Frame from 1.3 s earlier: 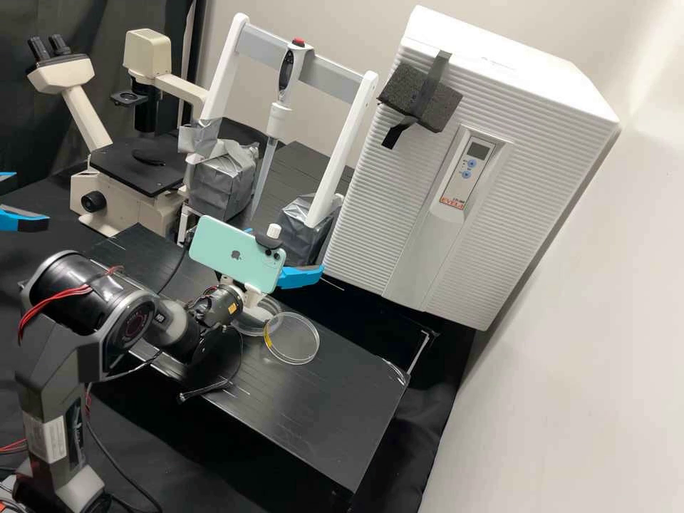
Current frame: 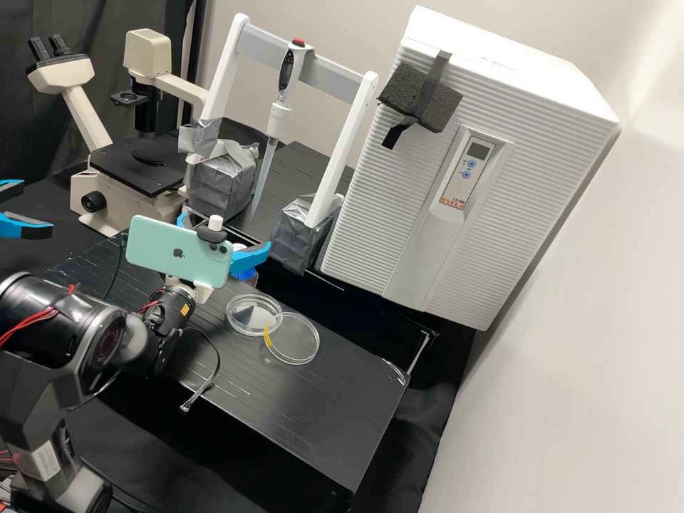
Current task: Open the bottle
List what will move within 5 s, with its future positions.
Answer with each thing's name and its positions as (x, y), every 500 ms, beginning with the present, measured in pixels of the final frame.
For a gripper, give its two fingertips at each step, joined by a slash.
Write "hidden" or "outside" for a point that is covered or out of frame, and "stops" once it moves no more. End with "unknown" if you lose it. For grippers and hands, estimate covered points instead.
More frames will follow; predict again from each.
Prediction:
robot's left gripper: (47, 229)/(18, 188) (48, 228)/(19, 188) (48, 228)/(19, 188) (49, 227)/(19, 187) (49, 227)/(19, 187) (49, 227)/(19, 187) (49, 227)/(19, 187) (50, 229)/(22, 189) (51, 226)/(22, 187) (51, 221)/(20, 185) (52, 216)/(16, 181)
robot's right gripper: (271, 249)/(177, 215) (265, 251)/(173, 220) (249, 245)/(226, 236) (251, 247)/(228, 238) (251, 248)/(228, 239) (252, 249)/(228, 240) (252, 248)/(228, 239) (245, 248)/(221, 239) (214, 260)/(187, 252) (245, 289)/(145, 259) (245, 291)/(145, 261)

